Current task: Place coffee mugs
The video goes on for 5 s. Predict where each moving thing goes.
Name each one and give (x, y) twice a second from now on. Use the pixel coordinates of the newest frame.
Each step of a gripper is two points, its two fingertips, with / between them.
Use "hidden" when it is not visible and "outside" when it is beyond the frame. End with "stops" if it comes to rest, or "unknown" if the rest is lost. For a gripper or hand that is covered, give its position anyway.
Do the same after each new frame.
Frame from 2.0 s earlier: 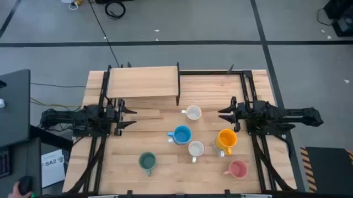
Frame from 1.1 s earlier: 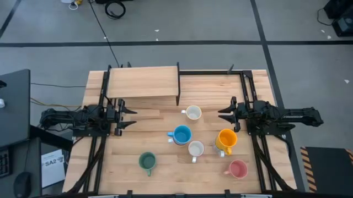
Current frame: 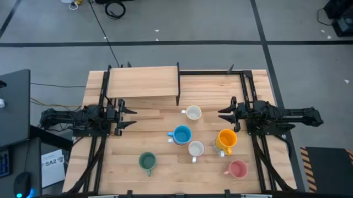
blue mug: (181, 135) (181, 135) (181, 135) (181, 135) (181, 135) (181, 135) (181, 135) (181, 134) (181, 134) (181, 132) (179, 123)
robot's left gripper: (137, 114)/(137, 121) (137, 114)/(137, 121) (136, 116)/(134, 124) (150, 124)/(147, 132) (166, 132)/(163, 140) (171, 130)/(170, 138) (172, 129)/(172, 137) (172, 131)/(172, 135) (172, 132)/(172, 134) (173, 132)/(173, 133) (171, 123)/(171, 125)

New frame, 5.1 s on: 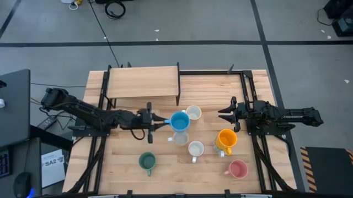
blue mug: (179, 122) (159, 95) (132, 74) (127, 72) (122, 70) (118, 67) (116, 67) stops
robot's left gripper: (169, 120)/(169, 121) (148, 97)/(149, 98) (123, 79)/(124, 80) (111, 74)/(113, 75) (109, 73)/(110, 74) (111, 70)/(112, 71) (110, 72)/(112, 72) (109, 73)/(110, 73) (108, 73)/(110, 74) stops

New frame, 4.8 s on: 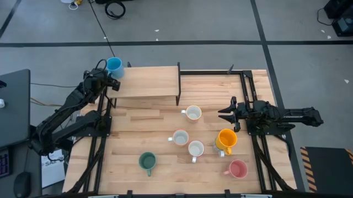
robot's left gripper: (106, 72)/(111, 74) (104, 72)/(110, 73) (107, 73)/(112, 75) (116, 77)/(120, 80) (126, 93)/(126, 95) (129, 101)/(129, 104) (149, 122)/(148, 127) (140, 150)/(140, 154) (140, 154)/(141, 158) (142, 153)/(143, 157) (145, 150)/(146, 153)

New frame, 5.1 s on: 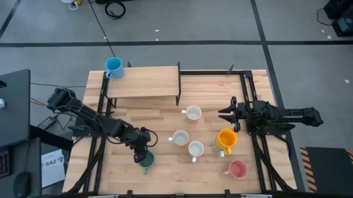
green mug: (146, 161) (148, 151) (151, 136) (153, 126) (151, 128) stops
robot's left gripper: (145, 149)/(146, 152) (149, 142)/(149, 142) (154, 126)/(153, 126) (156, 118)/(156, 118) (155, 122)/(155, 122) (156, 120)/(154, 122) (157, 119)/(154, 124) (161, 115)/(159, 121) (138, 128)/(138, 135) (135, 137)/(136, 143) (140, 133)/(143, 138)

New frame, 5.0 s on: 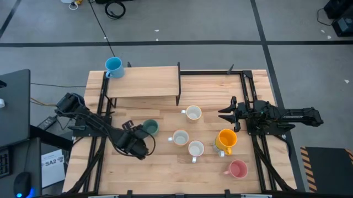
green mug: (150, 128) (150, 128) (150, 128) (150, 129) (154, 125) (161, 115) hidden hidden (133, 67) stops
robot's left gripper: (140, 133)/(143, 138) (142, 131)/(145, 136) (142, 131)/(145, 135) (143, 132)/(144, 134) (145, 130)/(145, 132) (151, 108)/(152, 110) (132, 78)/(133, 79) (129, 69)/(131, 70) (129, 74)/(130, 74) (127, 71)/(128, 72) (126, 71)/(128, 73)

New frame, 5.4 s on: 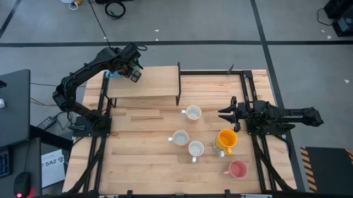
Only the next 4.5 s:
robot's left gripper: (126, 71)/(128, 73) (125, 71)/(128, 73) (124, 69)/(129, 72) (131, 73)/(135, 76) (148, 83)/(152, 88) (153, 92)/(155, 97) stops
robot's right gripper: (218, 116)/(218, 111) (218, 116)/(218, 111) (218, 115)/(218, 111) (221, 110)/(220, 106) (224, 109)/(223, 105) (225, 124)/(223, 121) (222, 133)/(220, 130) (223, 133)/(222, 129) (224, 133)/(222, 130) (222, 135)/(222, 134)

